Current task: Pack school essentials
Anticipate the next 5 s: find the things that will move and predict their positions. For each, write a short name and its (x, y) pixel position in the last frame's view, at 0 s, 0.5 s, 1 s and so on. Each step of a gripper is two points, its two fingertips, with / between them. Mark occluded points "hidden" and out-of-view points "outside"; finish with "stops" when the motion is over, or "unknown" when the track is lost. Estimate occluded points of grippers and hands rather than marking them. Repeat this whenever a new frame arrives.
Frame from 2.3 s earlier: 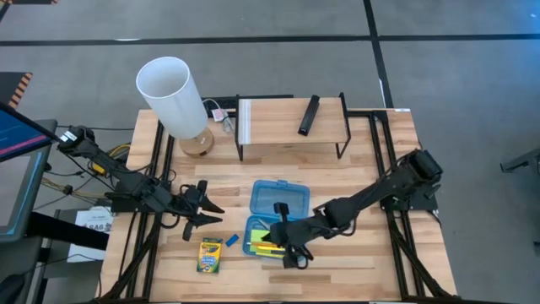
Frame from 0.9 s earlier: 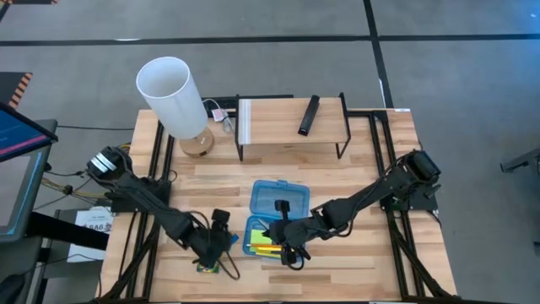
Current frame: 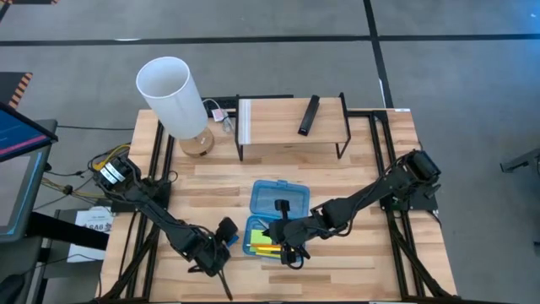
small blue eraser: (232, 240) hidden hidden hidden hidden hidden (256, 246) (255, 244) (254, 243) stops
robot's left gripper: (231, 238)/(225, 245) (234, 238)/(227, 244) (233, 239)/(229, 242) (231, 242)/(230, 242) (230, 240)/(230, 240) (230, 239)/(230, 239) (249, 251)/(249, 251) (256, 240)/(254, 242) (245, 232)/(240, 239) (212, 227)/(210, 232) (192, 247)/(192, 247)
robot's right gripper: (263, 235)/(263, 234) (263, 235)/(263, 234) (263, 235)/(263, 234) (263, 235)/(263, 234) (263, 235)/(263, 234) (263, 235)/(263, 234) (265, 236)/(264, 234) (268, 240)/(268, 238) (267, 237)/(266, 236) (257, 240)/(257, 238) (247, 245)/(247, 244)

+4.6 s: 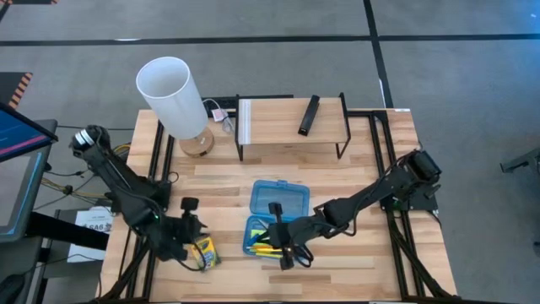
yellow crayon box: (205, 254) (205, 254) (205, 254) (208, 254) (214, 253) (218, 255) (221, 259) (222, 259) (223, 259) (226, 256) (230, 253)
robot's left gripper: (207, 227)/(206, 232) (189, 250)/(189, 250) (184, 258)/(184, 258) (197, 249)/(197, 249) (209, 241)/(209, 241) (210, 244)/(210, 244) (209, 258)/(209, 258) (212, 264)/(212, 264) (213, 263)/(213, 263) (215, 262)/(215, 262) (221, 256)/(221, 256)
robot's right gripper: (255, 242)/(255, 241) (240, 247)/(240, 245) (230, 247)/(229, 245) (232, 234)/(232, 233) (234, 239)/(234, 239) (235, 260)/(235, 260) (236, 266)/(236, 266) (234, 262)/(234, 261) (233, 262)/(233, 261) (232, 261)/(232, 260) (237, 256)/(237, 255)

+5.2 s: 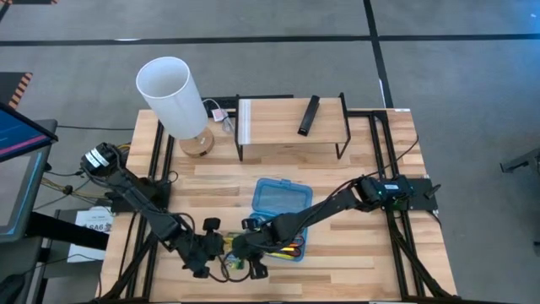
yellow crayon box: (232, 252) (242, 246) (253, 238) (262, 233) stops
robot's left gripper: (226, 252)/(226, 252) (237, 246)/(237, 246) (247, 237)/(247, 237) (253, 230)/(253, 230) (253, 231)/(253, 231) (252, 231)/(252, 231) (245, 211)/(245, 211) (239, 189)/(239, 189) (245, 191)/(245, 191) stops
robot's right gripper: (241, 254)/(241, 254) (252, 245)/(252, 244) (263, 237)/(263, 236) (271, 233)/(271, 233) (276, 234)/(276, 234) (280, 231)/(280, 231) (309, 210)/(309, 209) (314, 202)/(314, 202) (309, 200)/(309, 200) (305, 199)/(305, 199) (303, 196)/(303, 196)

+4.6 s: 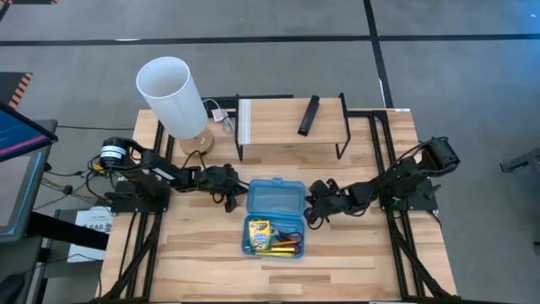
yellow crayon box: (260, 235) (260, 234) (258, 230) (257, 235) (254, 233) (252, 227) (252, 226) (249, 225) (246, 224) stops
blue plastic pencil case: (274, 218) (275, 216) (273, 212) (271, 217) (270, 217) (268, 215) (267, 216) (265, 216) (262, 214) (262, 211) (262, 209)
robot's left gripper: (248, 192)/(248, 192) (248, 191)/(248, 191) (246, 186)/(246, 186) (242, 189)/(242, 189) (242, 194)/(242, 194) (241, 191)/(241, 191) (239, 195)/(239, 195) (238, 194)/(238, 194) (237, 191)/(237, 191) (235, 191)/(235, 191) (223, 179)/(223, 179)
robot's right gripper: (304, 199)/(305, 199) (303, 195)/(303, 195) (303, 191)/(304, 190) (301, 195)/(301, 194) (302, 197)/(302, 197) (300, 195)/(301, 194) (299, 195)/(299, 194) (297, 195)/(297, 194) (295, 199)/(295, 198) (296, 194)/(297, 193) (301, 188)/(301, 187)

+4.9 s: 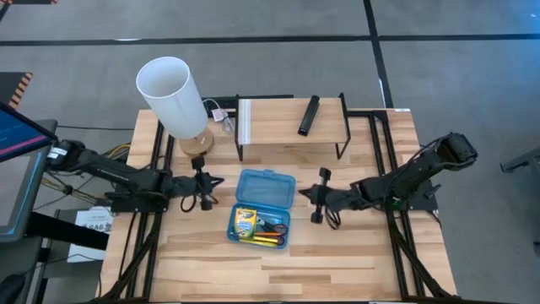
blue plastic pencil case: (262, 209) (262, 209) (262, 209) (261, 209) (261, 209) (261, 212) (261, 223) (260, 226) stops
robot's left gripper: (224, 180)/(224, 180) (224, 175)/(224, 175) (235, 177)/(235, 177) (239, 177)/(239, 177) (239, 179)/(239, 179) (241, 177)/(241, 177) (234, 204)/(234, 204) (227, 228)/(227, 228) (231, 240)/(231, 240) (232, 243)/(232, 243) (230, 244)/(230, 244)
robot's right gripper: (298, 192)/(298, 191) (303, 185)/(303, 184) (300, 184)/(300, 184) (297, 183)/(297, 183) (293, 180)/(293, 180) (290, 175)/(290, 174) (281, 196)/(282, 196) (267, 220)/(267, 219) (265, 236)/(265, 235) (270, 237)/(270, 236) (272, 237)/(272, 235)

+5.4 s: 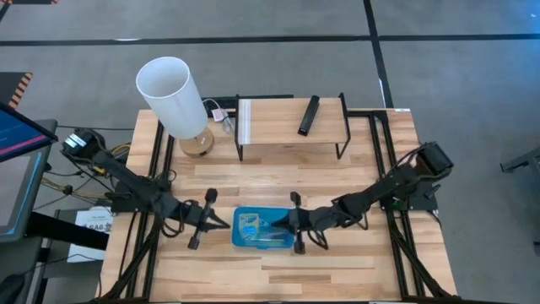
robot's left gripper: (230, 229)/(230, 229) (227, 197)/(227, 197) (205, 183)/(205, 183) (202, 181)/(202, 181) (209, 189)/(209, 189) (206, 196)/(206, 196) stops
robot's right gripper: (271, 227)/(271, 226) (284, 207)/(284, 206) (307, 196)/(307, 195) (326, 185)/(326, 184) (331, 185)/(331, 184) (329, 180)/(329, 179) (336, 177)/(336, 176) stops

